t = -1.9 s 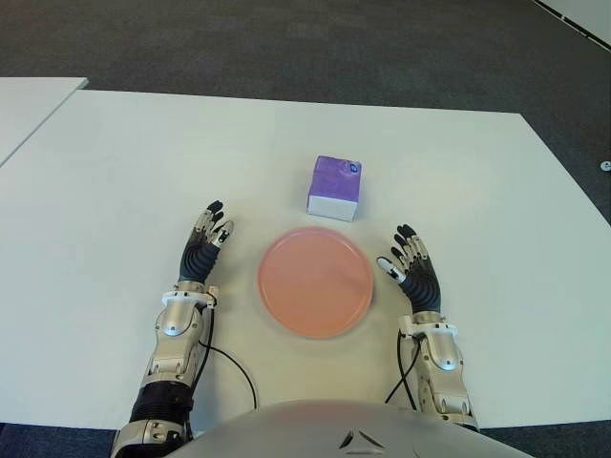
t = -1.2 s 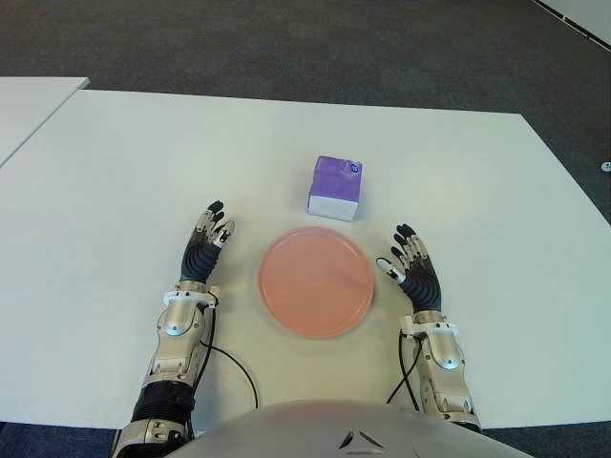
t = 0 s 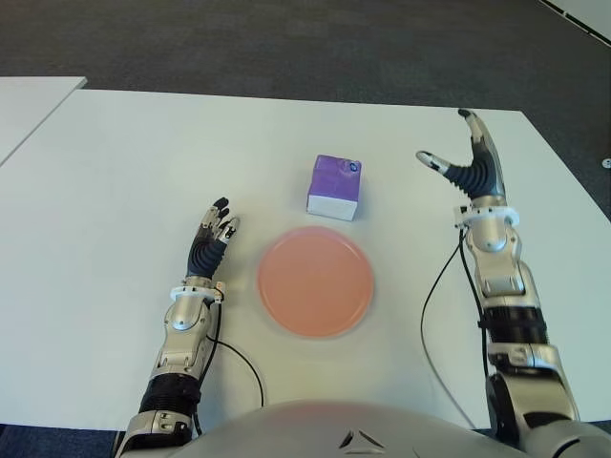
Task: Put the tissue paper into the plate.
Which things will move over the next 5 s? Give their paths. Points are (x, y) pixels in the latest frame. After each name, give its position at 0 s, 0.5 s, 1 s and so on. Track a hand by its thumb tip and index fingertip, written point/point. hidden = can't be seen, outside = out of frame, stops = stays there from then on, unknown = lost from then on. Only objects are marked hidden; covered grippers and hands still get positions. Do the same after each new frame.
left robot hand: (237, 219)/(224, 198) (237, 217)/(223, 197) (237, 214)/(224, 194) (237, 213)/(224, 192) (235, 212)/(223, 191) (234, 212)/(221, 191) (233, 211)/(220, 190) stops
right robot hand: (417, 154)/(459, 112) (375, 167)/(393, 114) (362, 186)/(362, 136) (362, 203)/(342, 156) (362, 206)/(338, 161) (362, 205)/(337, 163) (362, 205)/(337, 163) (362, 205)/(337, 163) (361, 206)/(336, 164) (358, 207)/(332, 165) (356, 206)/(330, 165)

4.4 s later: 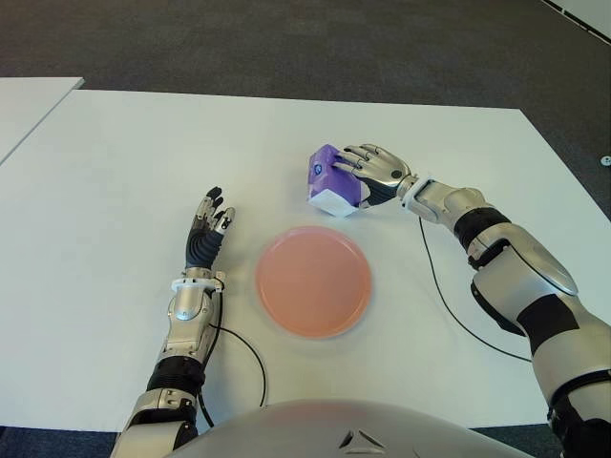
purple tissue pack: (335, 181) (334, 181) (331, 186) (340, 196) (356, 207) (371, 218) (374, 220) (375, 220) (375, 220) (400, 223) (423, 226)
right robot hand: (358, 207)/(332, 165) (357, 206)/(330, 165) (356, 210)/(326, 170) (365, 218)/(333, 179) (382, 229)/(348, 190) (398, 240)/(362, 201) (402, 241)/(364, 203) (403, 241)/(365, 203) (404, 241)/(366, 203) (422, 241)/(380, 204) (441, 241)/(395, 206)

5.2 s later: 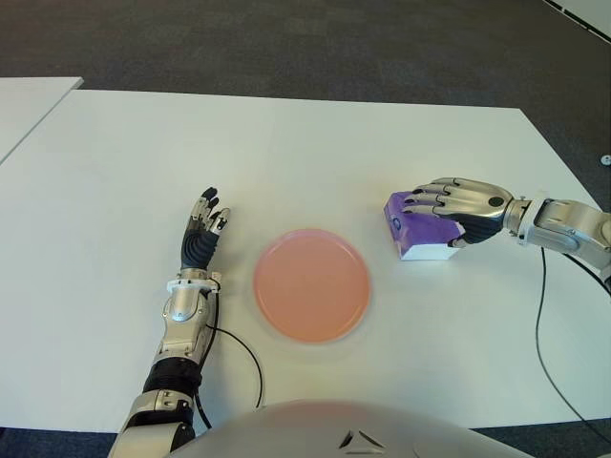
right robot hand: (449, 244)/(402, 210) (456, 245)/(405, 209) (453, 237)/(404, 200) (445, 238)/(408, 190) (432, 238)/(413, 186) (425, 239)/(418, 197) (426, 243)/(421, 208) (427, 244)/(420, 210) (427, 242)/(420, 207) (428, 237)/(421, 200) (431, 221)/(423, 182)

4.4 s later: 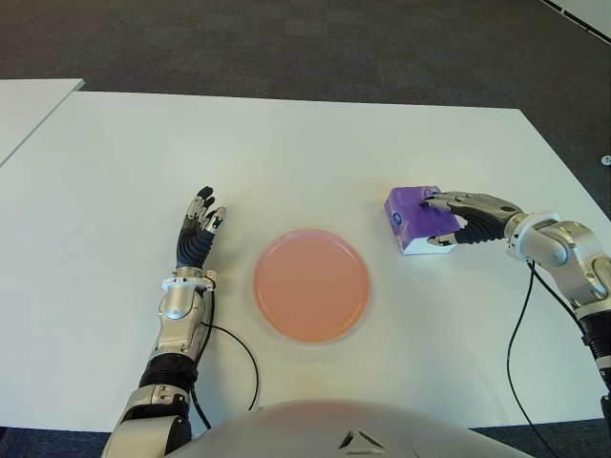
right robot hand: (428, 240)/(420, 204) (430, 225)/(423, 185) (433, 209)/(426, 167) (429, 205)/(420, 161) (419, 229)/(403, 188) (421, 238)/(403, 197) (422, 244)/(404, 204) (424, 241)/(409, 202) (425, 231)/(414, 192) (424, 227)/(413, 188) (420, 227)/(410, 189)

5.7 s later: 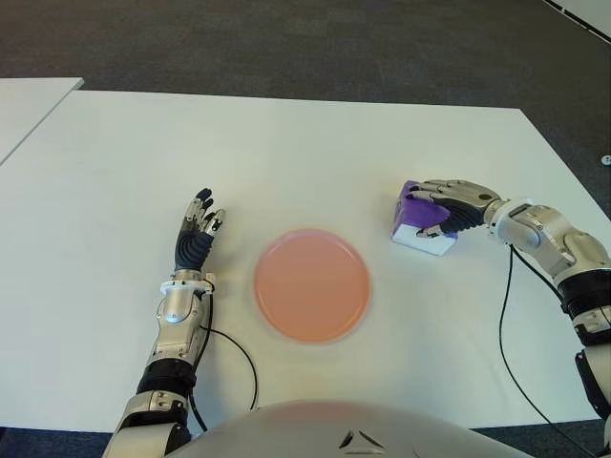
purple tissue pack: (426, 218) (426, 219) (423, 220) (417, 216) (409, 209) (405, 207) (402, 205) (401, 205) (402, 207) stops
right robot hand: (417, 234)/(406, 197) (416, 236)/(405, 198) (413, 241)/(401, 201) (403, 239)/(394, 198) (390, 234)/(387, 193) (384, 233)/(383, 192) (381, 229)/(380, 190) (380, 228)/(378, 190) (380, 227)/(381, 191) stops

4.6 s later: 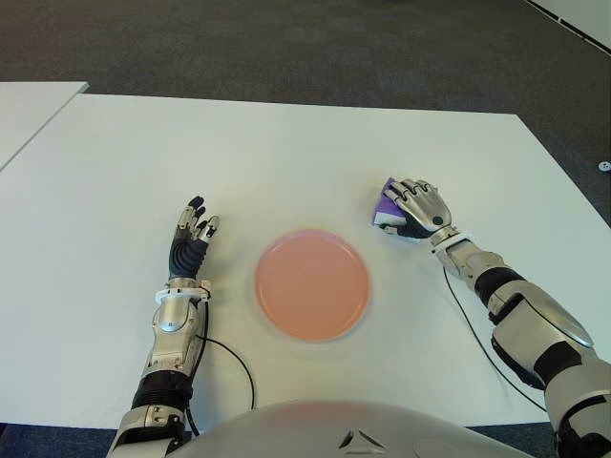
purple tissue pack: (403, 209) (404, 210) (401, 209) (397, 203) (406, 150) (413, 105) (376, 159) (346, 215) (328, 254) (322, 267) (322, 268)
right robot hand: (379, 226)/(384, 192) (378, 228)/(384, 195) (376, 229)/(382, 195) (373, 227)/(376, 187) (375, 178)/(393, 130) (376, 135)/(408, 81) (346, 193)/(366, 140) (323, 249)/(331, 194) (312, 289)/(310, 230) (308, 301)/(302, 242) (304, 299)/(300, 243)

